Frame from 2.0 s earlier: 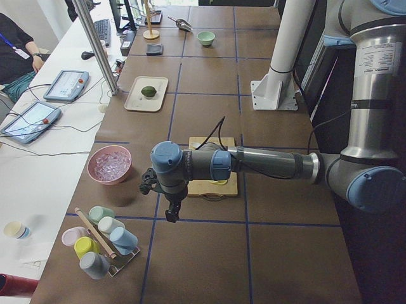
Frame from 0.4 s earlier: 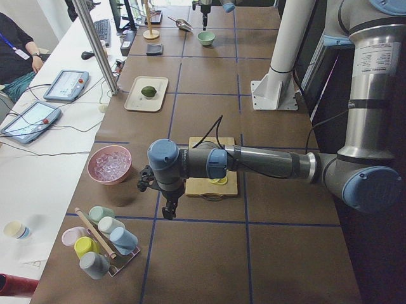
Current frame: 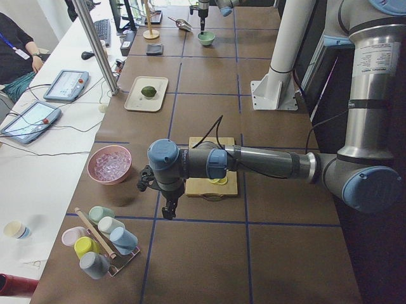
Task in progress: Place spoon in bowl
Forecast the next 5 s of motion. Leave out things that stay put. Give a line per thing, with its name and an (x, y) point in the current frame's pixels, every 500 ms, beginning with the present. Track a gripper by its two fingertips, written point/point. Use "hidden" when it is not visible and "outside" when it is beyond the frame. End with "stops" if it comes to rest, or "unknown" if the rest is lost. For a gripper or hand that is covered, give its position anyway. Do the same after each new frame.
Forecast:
green bowl: (206, 39) (202, 39) (201, 40) (197, 50) (196, 63) (198, 73) (200, 83) (201, 91) stops
left gripper: (167, 219)/(171, 217) (167, 219)/(171, 217) (167, 219)/(170, 217) (167, 219)/(170, 216) (166, 218)/(170, 216) (166, 218)/(170, 215) (166, 218)/(170, 215) (165, 216)/(168, 214) (161, 212)/(165, 210) (158, 209)/(161, 206) (154, 204)/(158, 201)
right gripper: (202, 34)/(202, 32) (203, 35)/(203, 32) (201, 35)/(201, 32) (198, 45)/(198, 42) (197, 58)/(197, 55) (199, 67)/(199, 65) (201, 77)/(201, 74) (201, 78)/(201, 76) (194, 58)/(195, 56) (188, 37)/(189, 35) (185, 26)/(186, 24)

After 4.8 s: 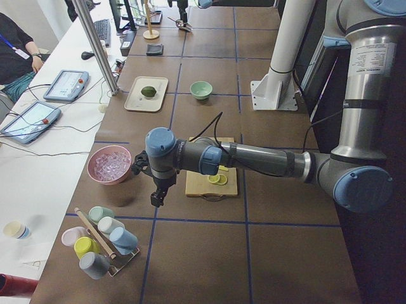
left gripper: (155, 206)/(159, 204) (152, 200)/(157, 197) (150, 193)/(155, 191) (165, 175)/(169, 173) (181, 157)/(183, 155) (193, 153)/(194, 151) (197, 153)/(199, 150) (202, 152)/(203, 149) (204, 151)/(206, 148) (205, 148)/(206, 145) (205, 146)/(206, 143)

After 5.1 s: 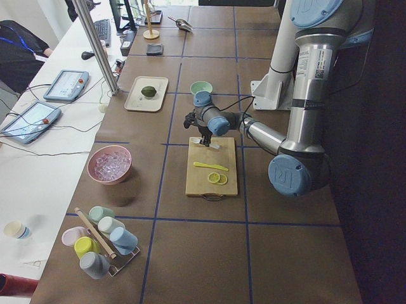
white spoon: (205, 143) (200, 127) (201, 113) (203, 99) (205, 87) (206, 88) stops
left gripper: (205, 146)/(206, 143) (200, 129)/(201, 126) (201, 115)/(202, 112) (203, 102)/(204, 98) (205, 89)/(206, 86) (204, 90)/(205, 87) (203, 91)/(203, 88) (198, 100)/(199, 97) (181, 130)/(184, 128) (164, 161)/(169, 159) (166, 185)/(170, 183)

